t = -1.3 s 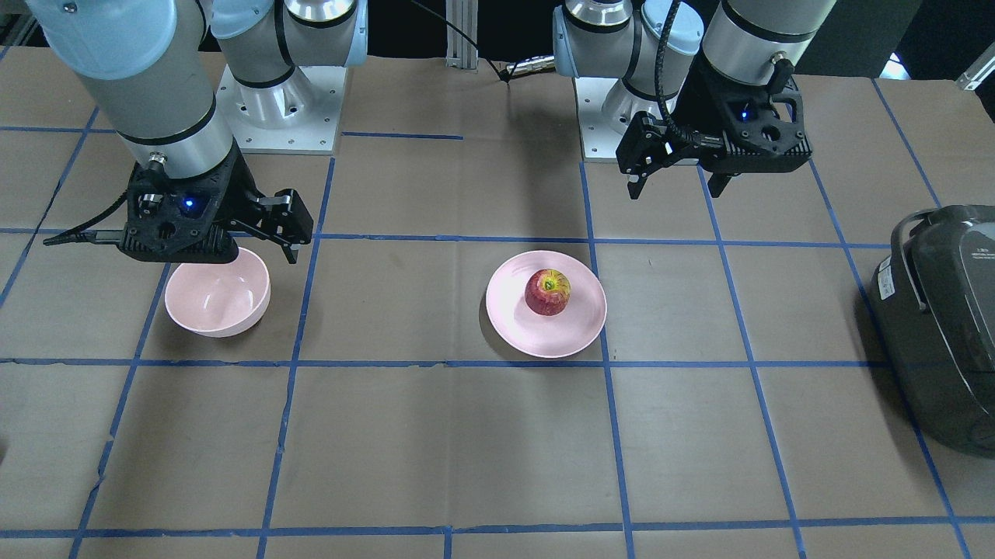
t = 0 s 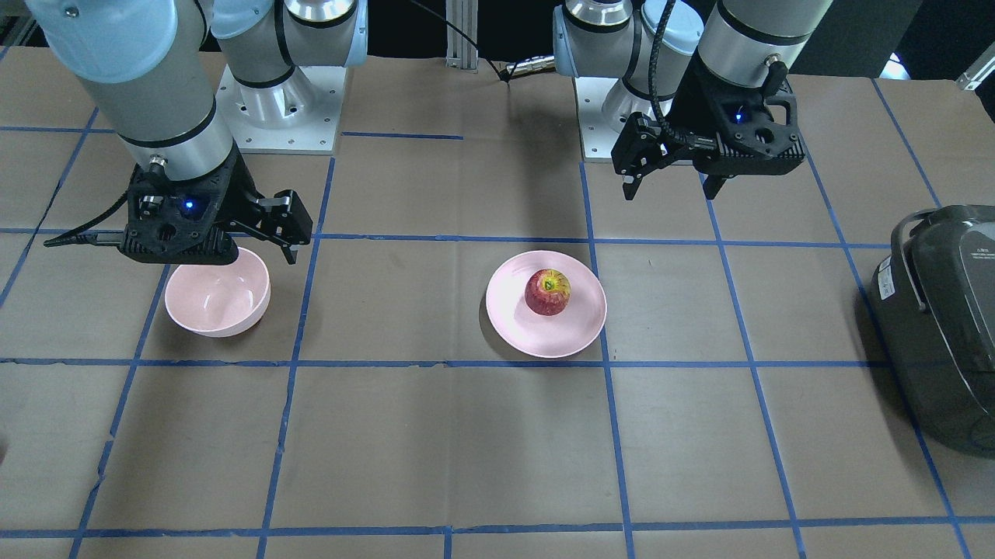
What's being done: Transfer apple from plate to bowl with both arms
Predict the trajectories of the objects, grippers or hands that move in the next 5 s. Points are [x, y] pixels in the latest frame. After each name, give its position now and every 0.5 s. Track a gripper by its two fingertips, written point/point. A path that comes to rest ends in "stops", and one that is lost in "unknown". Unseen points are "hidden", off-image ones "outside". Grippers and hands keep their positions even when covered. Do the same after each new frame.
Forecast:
red apple: [547, 292] [547, 292] [547, 292] [547, 292] [547, 291] [549, 273] [552, 255] [550, 253] [547, 254] [531, 258] [503, 265]
pink bowl: [218, 292] [218, 292] [218, 292] [218, 292] [221, 292] [280, 290] [340, 289] [357, 293] [365, 298] stops
robot's left gripper: [703, 196]/[629, 196] [651, 237]/[585, 236] [591, 276]/[535, 276] [574, 286]/[520, 286] [568, 292]/[519, 291] [569, 297]/[528, 295] [578, 258]/[529, 256] [576, 249]/[524, 249] [575, 250]/[523, 251] [570, 248]/[519, 251] [542, 252]/[492, 258]
robot's right gripper: [291, 259]/[213, 256] [287, 262]/[210, 260] [211, 284]/[141, 281] [196, 303]/[133, 302] [190, 303]/[154, 303] [204, 297]/[201, 297] [293, 295]/[290, 295] [333, 297]/[331, 297] [329, 301]/[327, 301] [337, 303]/[320, 302] [306, 322]/[254, 316]

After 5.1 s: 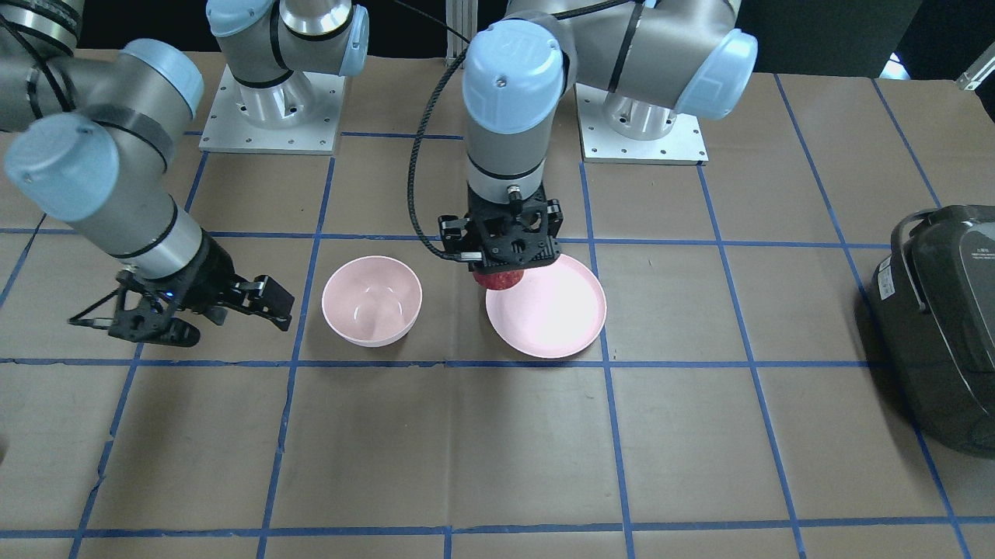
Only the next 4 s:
red apple: [499, 266] [448, 275] [397, 285] [374, 294] [383, 303] stops
robot's left gripper: [531, 255]/[482, 262] [443, 288]/[397, 299] [389, 283]/[345, 297] [393, 281]/[351, 295] [402, 272]/[345, 287] [492, 252]/[425, 260] [641, 206]/[567, 207] [689, 187]/[613, 187] [692, 179]/[615, 179]
robot's right gripper: [294, 324]/[237, 318] [191, 310]/[116, 296] [184, 307]/[109, 291] [171, 305]/[96, 287] [171, 305]/[95, 286] [206, 303]/[132, 289] [279, 292]/[205, 283] [283, 285]/[206, 275] [278, 276]/[199, 264]

